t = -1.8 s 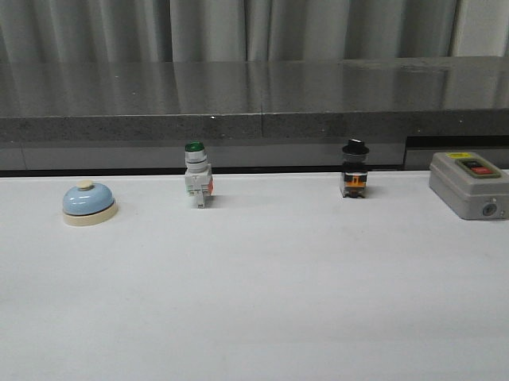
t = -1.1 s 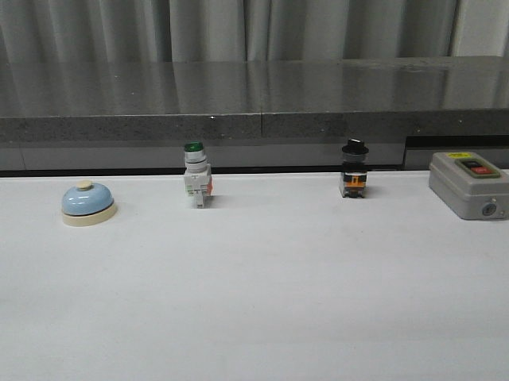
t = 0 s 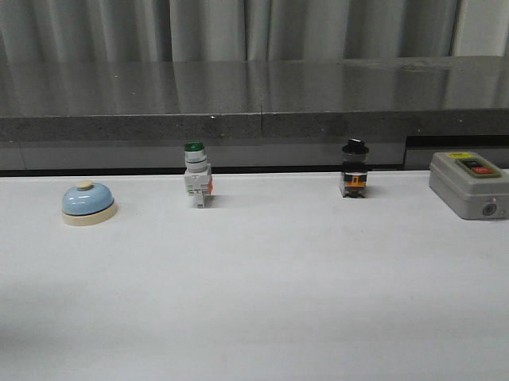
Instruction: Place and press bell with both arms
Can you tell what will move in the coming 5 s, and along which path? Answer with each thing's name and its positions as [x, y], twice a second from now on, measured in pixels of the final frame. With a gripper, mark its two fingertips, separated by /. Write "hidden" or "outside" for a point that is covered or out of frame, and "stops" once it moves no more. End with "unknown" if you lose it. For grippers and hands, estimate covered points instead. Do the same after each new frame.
blue bell with cream base: [89, 204] [89, 204] [89, 204] [89, 204] [89, 204] [89, 204] [91, 164] [160, 141] [210, 185] [260, 230] [269, 245]
robot's left gripper: outside outside outside/[36, 86] [55, 147]/[107, 142] [70, 194]/[119, 192] [76, 212]/[114, 211] [78, 188]/[111, 185] [165, 141]/[199, 139] [262, 209]/[299, 215] [263, 241]/[300, 249] [259, 243]/[302, 253]

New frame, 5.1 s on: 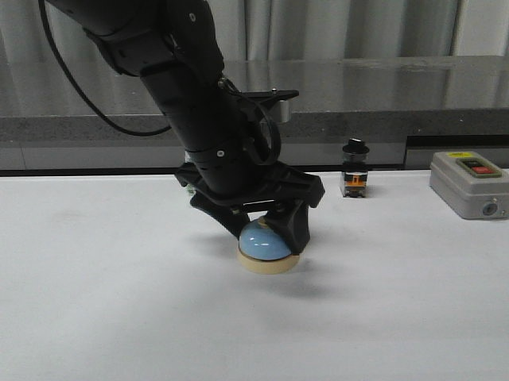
robot's left gripper: [258, 242]/[303, 253] [263, 219]/[316, 227] [204, 61]/[258, 50] outside outside stops

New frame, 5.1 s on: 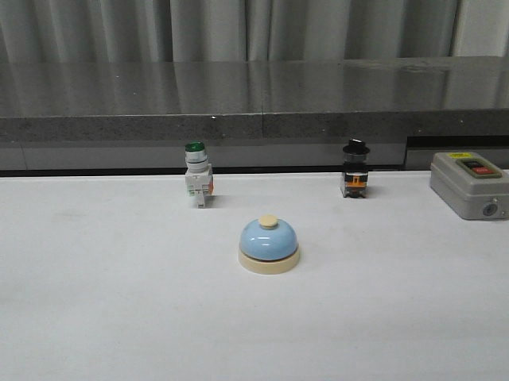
robot's right gripper: outside outside outside outside outside [497, 119]/[497, 119] [342, 143]/[342, 143] [303, 167]/[303, 167] [298, 187]/[298, 187] [304, 148]/[304, 148] [442, 10]/[442, 10]

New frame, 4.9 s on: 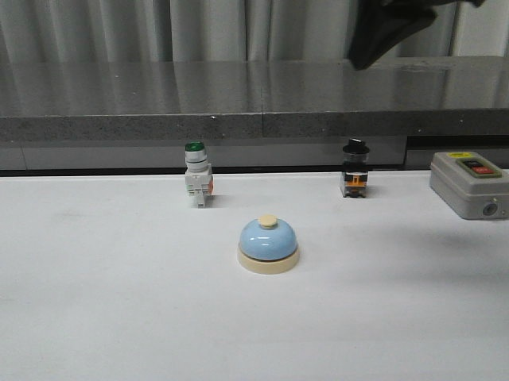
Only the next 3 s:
robot's right gripper: [398, 29]/[398, 29] outside stops

